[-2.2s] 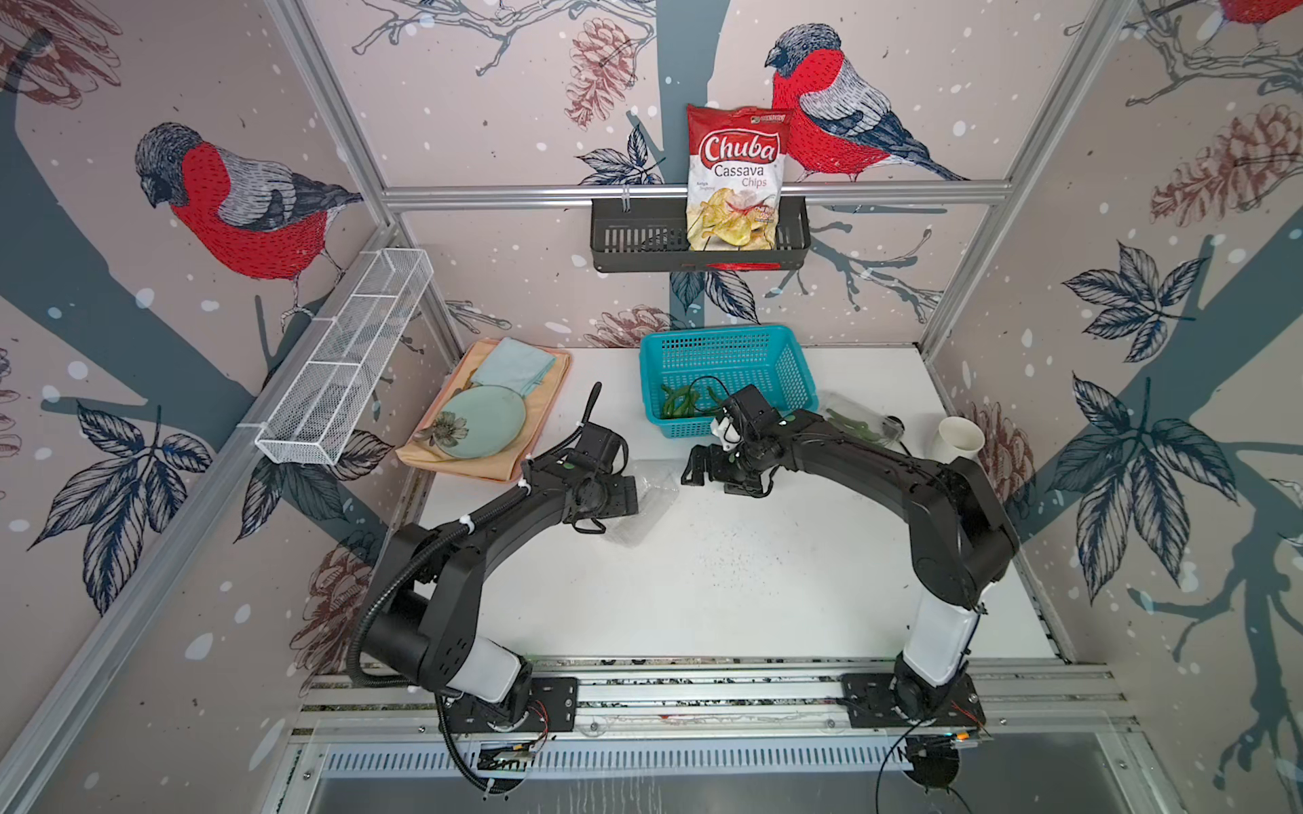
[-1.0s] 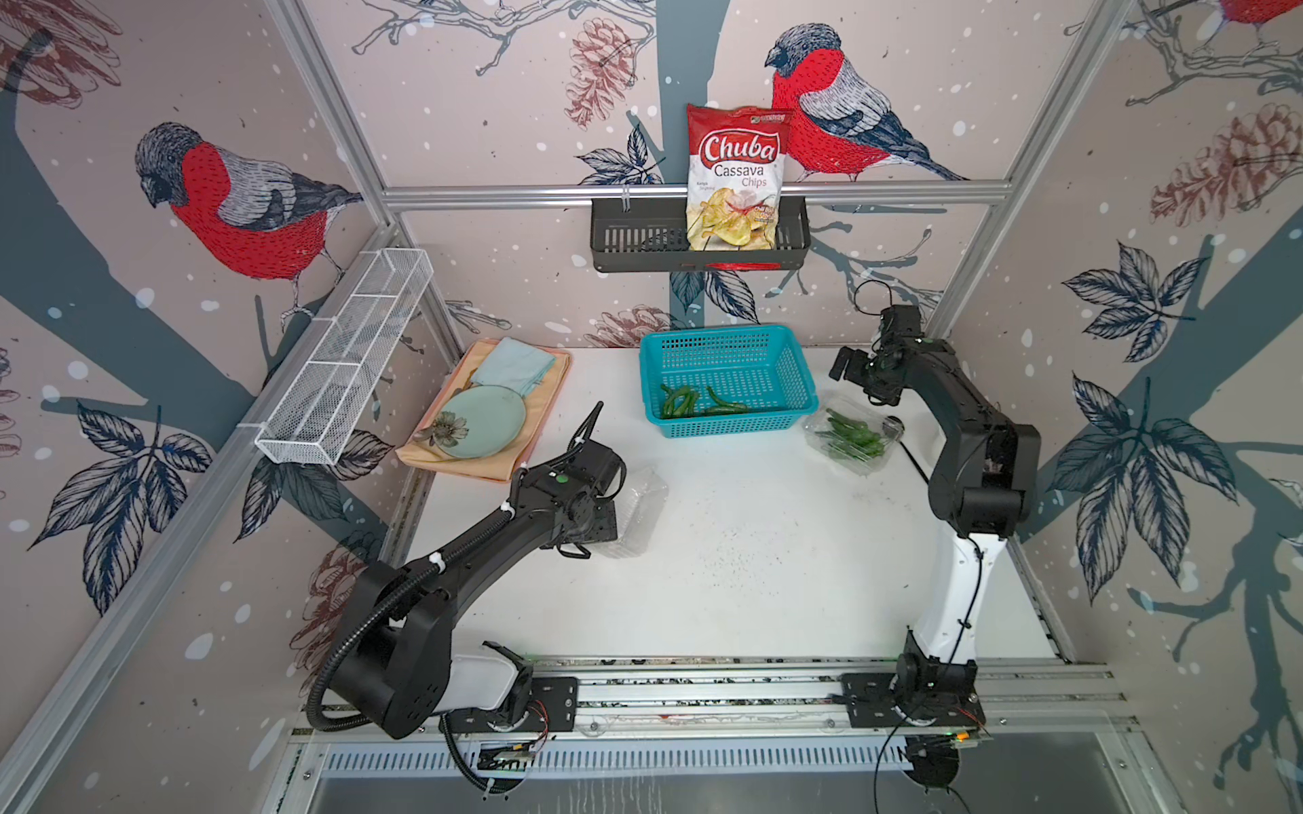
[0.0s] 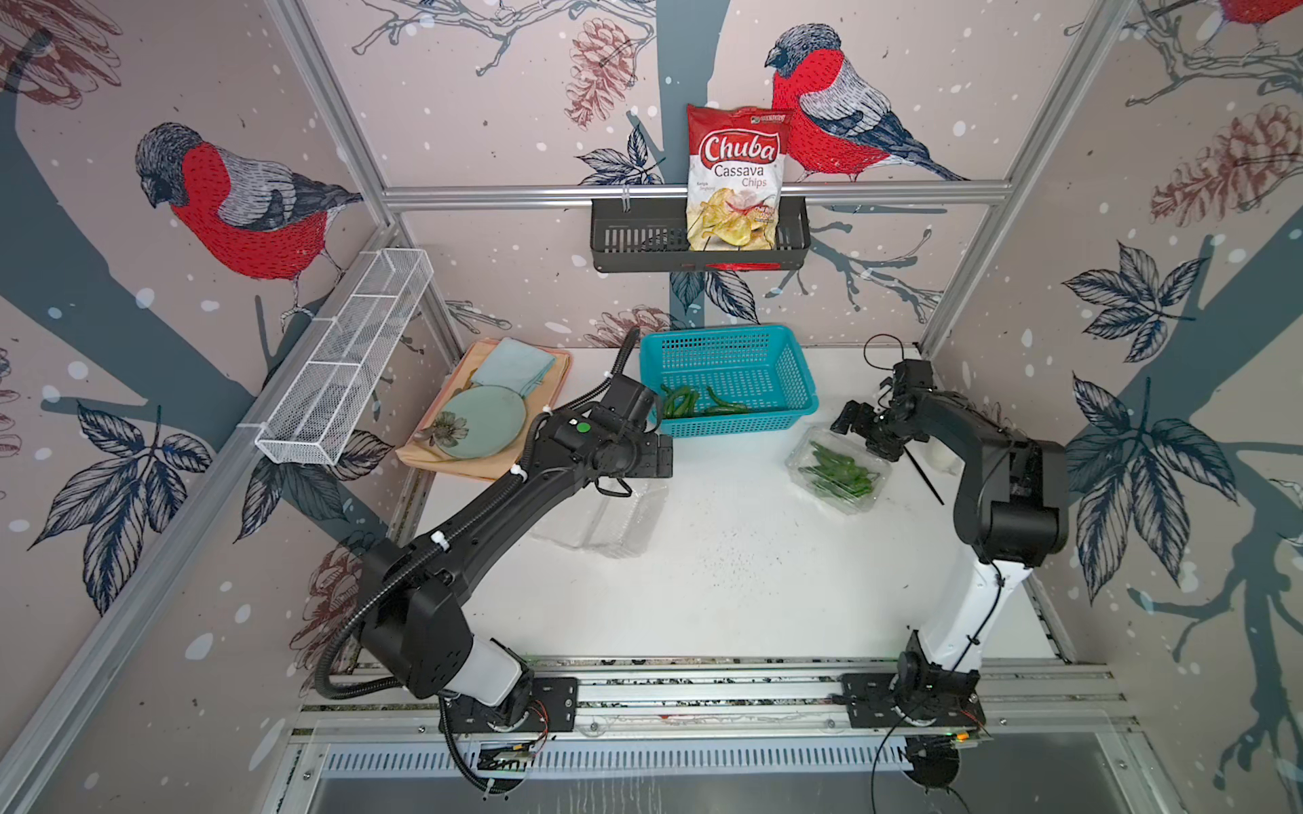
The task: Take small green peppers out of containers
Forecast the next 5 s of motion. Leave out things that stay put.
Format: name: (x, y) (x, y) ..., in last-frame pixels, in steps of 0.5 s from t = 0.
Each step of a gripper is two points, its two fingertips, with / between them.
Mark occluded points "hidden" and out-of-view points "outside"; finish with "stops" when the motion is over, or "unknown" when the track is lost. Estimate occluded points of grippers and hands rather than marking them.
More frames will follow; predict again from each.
clear plastic clamshell container: (601, 511) (588, 514) (556, 523) (525, 523) (513, 523) stops
clear plastic clamshell container: (837, 472) (822, 504) (804, 531) (801, 534) (800, 535) (750, 517) (715, 503) (713, 501) (714, 510) (715, 516) (715, 521)
small green pepper: (837, 472) (822, 504) (804, 533) (801, 536) (800, 537) (748, 519) (711, 506) (708, 505) (708, 516) stops
small green pepper: (841, 468) (826, 498) (808, 527) (805, 530) (804, 531) (752, 514) (715, 501) (713, 499) (714, 510) stops
small green pepper: (841, 462) (825, 491) (806, 519) (803, 522) (802, 523) (747, 507) (714, 497) (721, 499) (726, 511) (727, 518) (727, 523)
small green pepper: (839, 480) (823, 512) (804, 539) (803, 542) (802, 543) (752, 525) (717, 512) (715, 511) (713, 522) stops
small green pepper: (829, 484) (813, 516) (794, 543) (793, 546) (792, 547) (739, 529) (703, 515) stops
robot's left gripper: (616, 459)/(666, 460) (627, 500)/(655, 502) (588, 521)/(611, 520) (589, 478)/(640, 476) (642, 454)/(692, 457) (666, 447)/(714, 443) (665, 455)/(713, 453) (676, 463)/(719, 478) (684, 477)/(727, 492) stops
robot's right gripper: (832, 428)/(865, 448) (819, 458)/(854, 479) (782, 482)/(818, 495) (786, 450)/(826, 466) (818, 510)/(858, 539) (750, 503)/(789, 517) (724, 466)/(762, 472) (769, 507)/(797, 520) (768, 508)/(782, 518) (768, 487)/(786, 501) (763, 525)/(779, 538)

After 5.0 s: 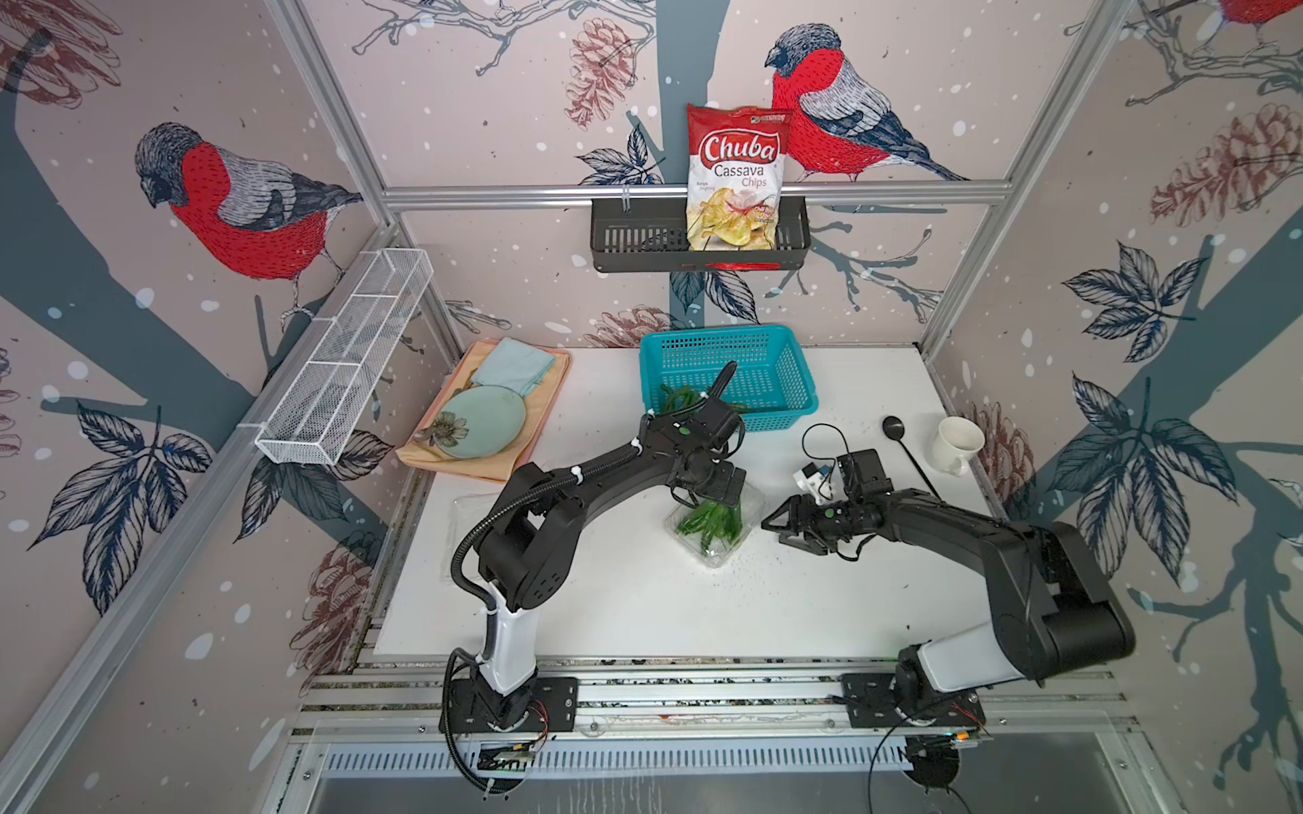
clear plastic clamshell container: (715, 521) (713, 521) (715, 523) (723, 526) (729, 525) (736, 524) (742, 523) (745, 519) stops
small green pepper: (708, 523) (708, 523) (713, 525) (721, 528) (727, 527) (734, 527) (740, 527) hidden hidden hidden hidden
small green pepper: (715, 519) (715, 519) (719, 521) (727, 524) (733, 523) (740, 523) (746, 523) hidden hidden hidden hidden
small green pepper: (727, 523) (727, 523) (732, 525) (742, 526) (748, 525) (754, 524) (760, 523) hidden hidden hidden hidden
small green pepper: (711, 531) (711, 531) (715, 533) (724, 534) (730, 533) (737, 532) (744, 531) hidden hidden hidden hidden
small green pepper: (694, 521) (692, 521) (697, 523) (707, 526) (713, 525) (719, 524) (726, 523) hidden hidden hidden hidden
robot's left gripper: (690, 480)/(735, 495) (696, 488)/(742, 497) (698, 495)/(745, 499) (703, 498)/(749, 497) (704, 498)/(750, 496) (704, 498)/(750, 497) (704, 482)/(751, 487) (729, 513)/(775, 534) (730, 508)/(774, 532) (719, 493)/(759, 518) (700, 472)/(738, 495)

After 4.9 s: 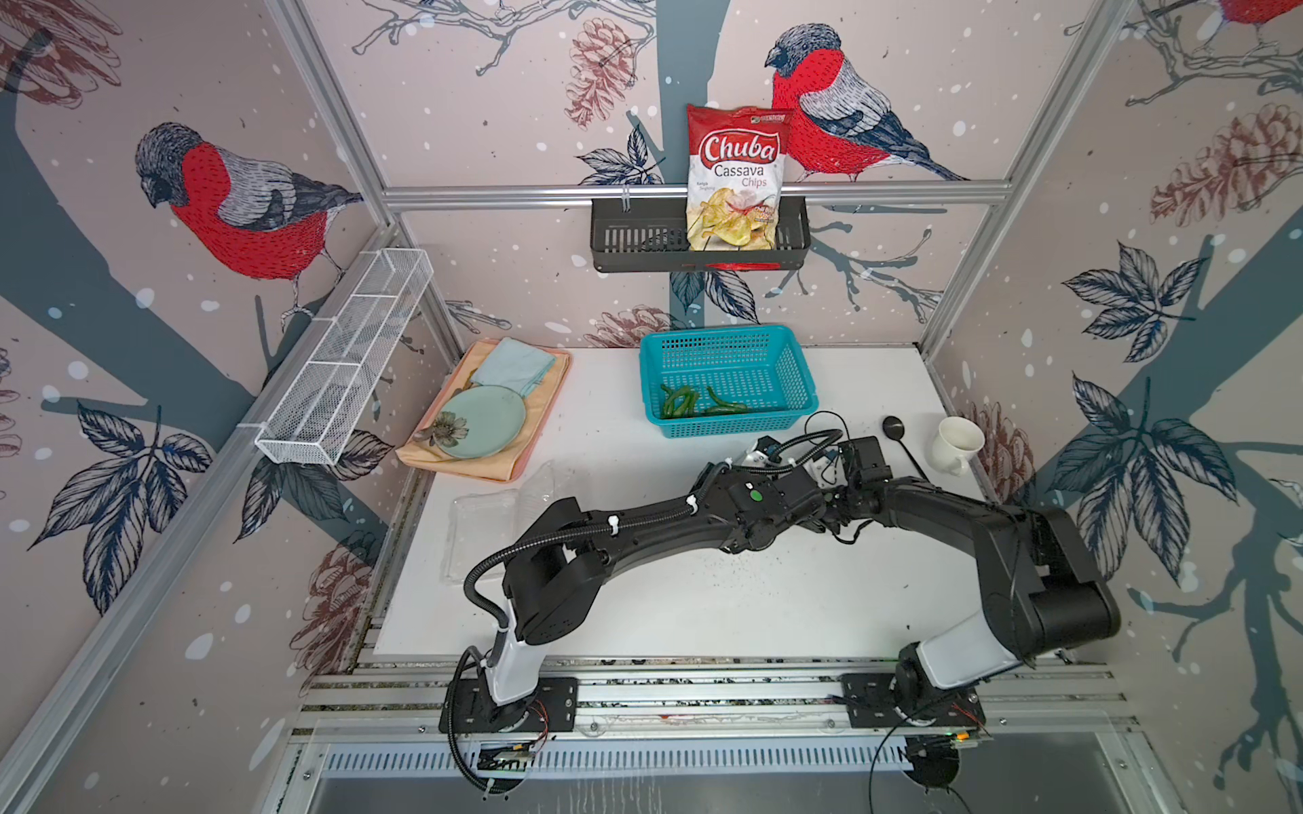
clear plastic clamshell container: (749, 509) (747, 523) (747, 522) (747, 521) (746, 518) (745, 512) (745, 511) (745, 511) (735, 512) (718, 514) (715, 511)
robot's left gripper: (703, 476)/(741, 499) (701, 478)/(748, 505) (741, 506)/(789, 539) (726, 510)/(771, 541) (734, 510)/(777, 543) (723, 508)/(761, 539) (714, 493)/(750, 521) (709, 478)/(744, 505) (675, 456)/(721, 478) (672, 454)/(722, 471) (712, 507)/(743, 518)
robot's right gripper: (773, 510)/(781, 515) (775, 518)/(784, 523) (773, 518)/(782, 523) (772, 521)/(780, 527) (771, 525)/(779, 530) (768, 529)/(776, 534) (771, 533)/(778, 537) (778, 540)/(787, 543) (777, 536)/(786, 540) (761, 541)/(771, 543) (748, 516)/(778, 523)

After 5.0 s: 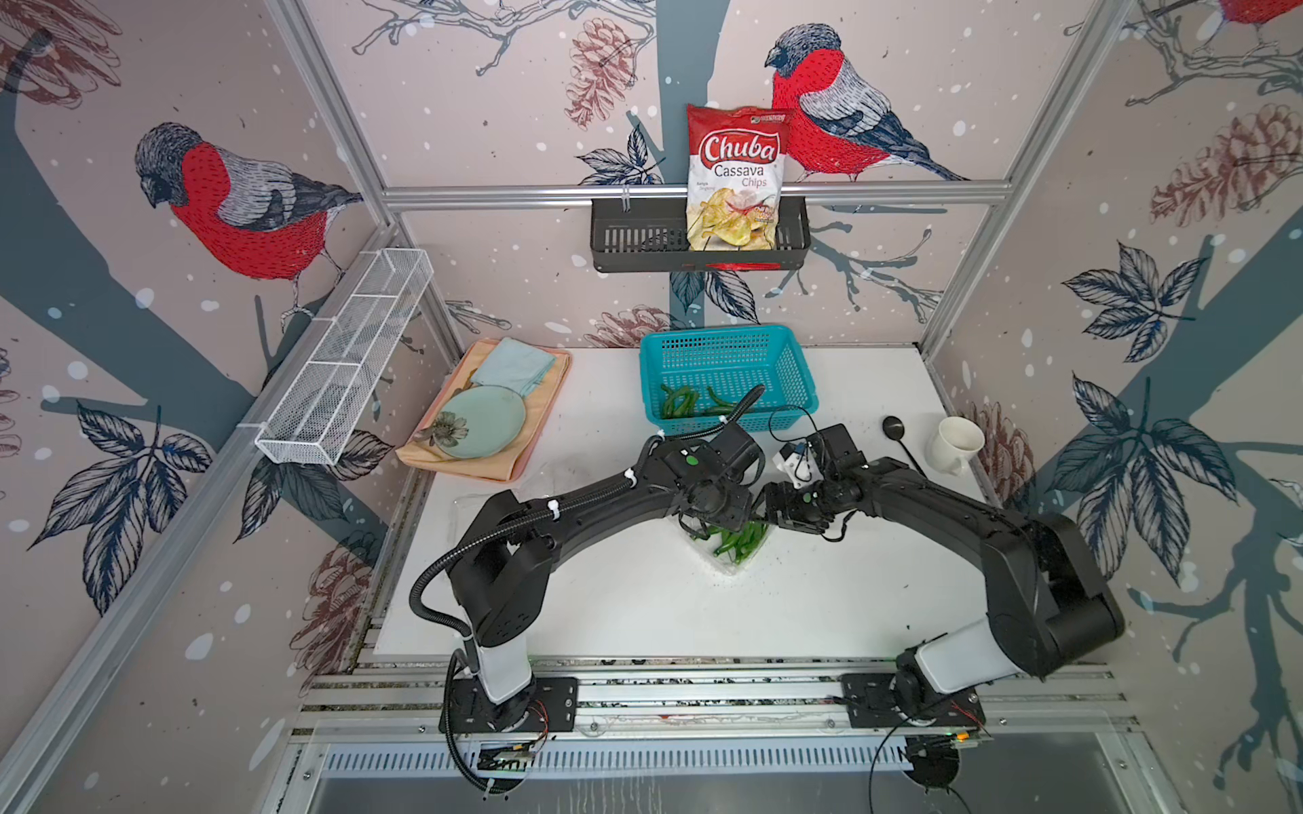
small green pepper: (737, 533) (733, 535) (733, 537) (735, 536) (735, 535) (736, 531) (737, 523) (740, 459) (699, 409) (688, 401) (688, 401)
robot's left gripper: (712, 507)/(743, 518) (716, 516)/(752, 532) (725, 521)/(748, 529) (728, 523)/(741, 526) (718, 518)/(747, 526) (728, 520)/(744, 525) (735, 506)/(737, 506) (726, 462)/(732, 463) (698, 375)/(704, 375) (684, 404)/(704, 406) (686, 366)/(731, 371)
robot's right gripper: (748, 516)/(778, 523) (771, 510)/(801, 522) (769, 523)/(795, 534) (763, 504)/(784, 512) (764, 498)/(788, 506) (769, 513)/(795, 521) (770, 508)/(796, 516) (779, 498)/(805, 507) (780, 511)/(806, 523) stops

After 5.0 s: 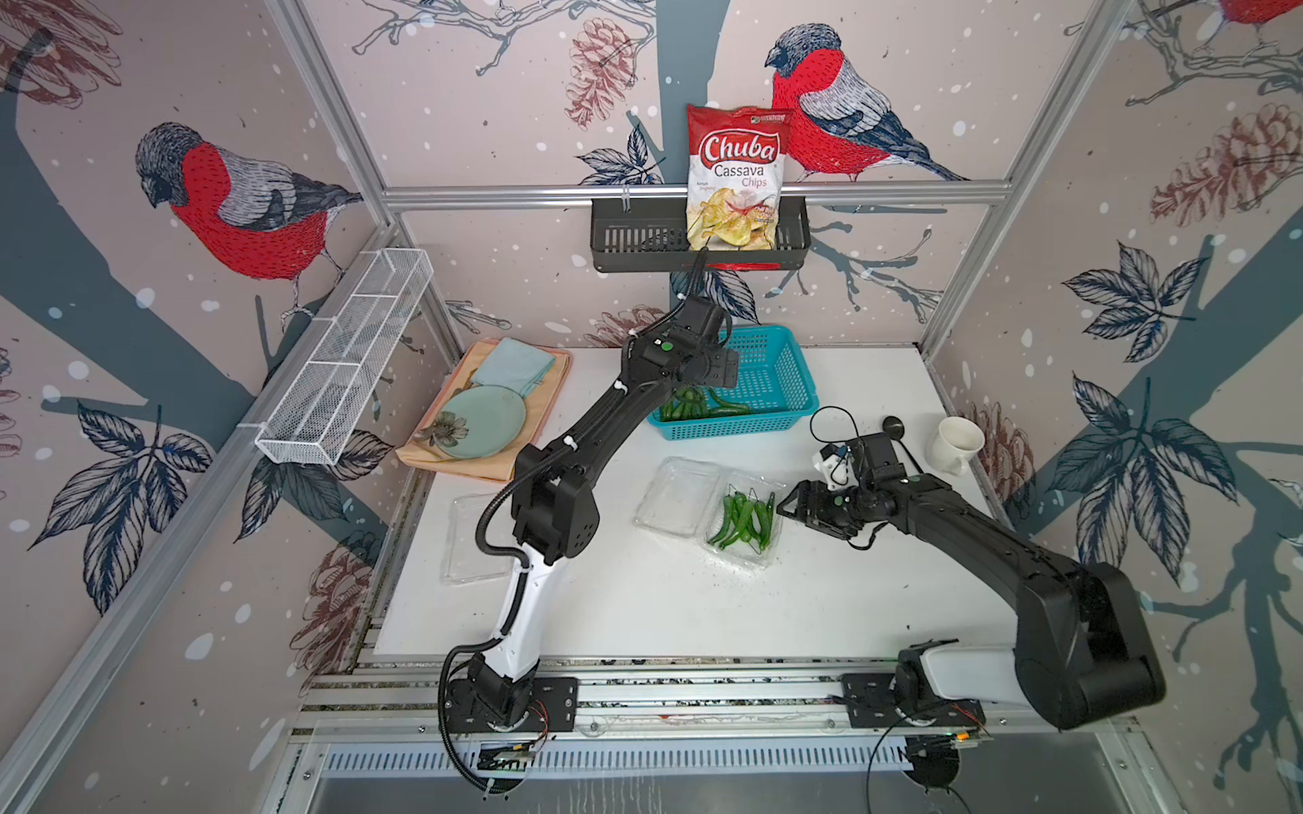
small green pepper: (745, 521) (745, 521) hidden hidden (739, 513) hidden (680, 405) stops
robot's left gripper: (686, 366)/(731, 371) (728, 511)/(765, 524) (731, 522)/(756, 533) (737, 524)/(744, 528) (742, 504)/(747, 507) (738, 417)/(744, 418) (691, 381)/(695, 381) (667, 400)/(708, 402) (722, 414)/(767, 425) (721, 528)/(755, 536) (736, 534)/(761, 537)

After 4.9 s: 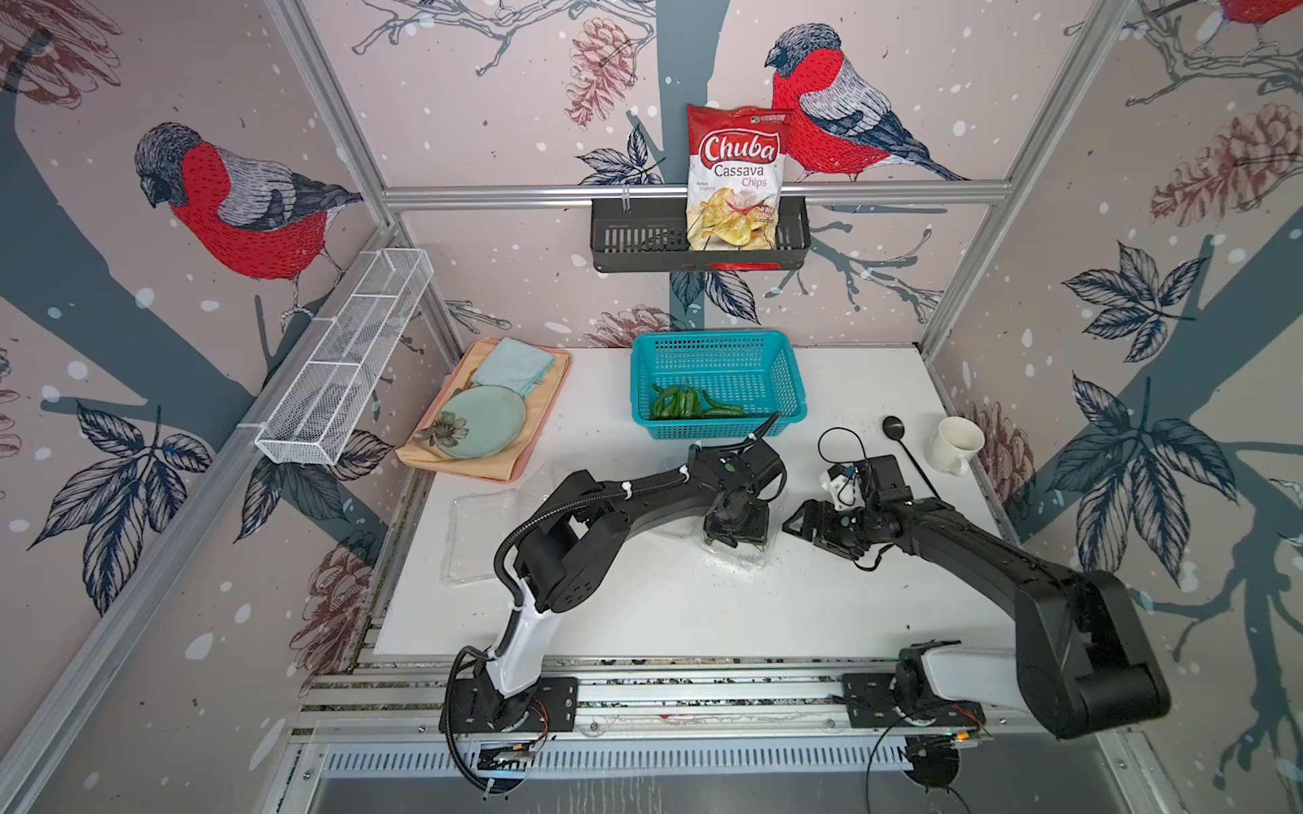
small green pepper: hidden (761, 523) (766, 519) (760, 515) (764, 516) (763, 517) (764, 499) (761, 427) (698, 403) (694, 407) hidden
robot's left gripper: (732, 535)/(761, 539) (738, 537)/(749, 539) (738, 509)/(743, 510) (725, 492)/(761, 500) (734, 508)/(760, 512) (746, 502)/(753, 503) (752, 481)/(757, 482) (750, 407)/(754, 407) (703, 389)/(706, 388) (676, 387)/(714, 384) (717, 457)/(754, 462)

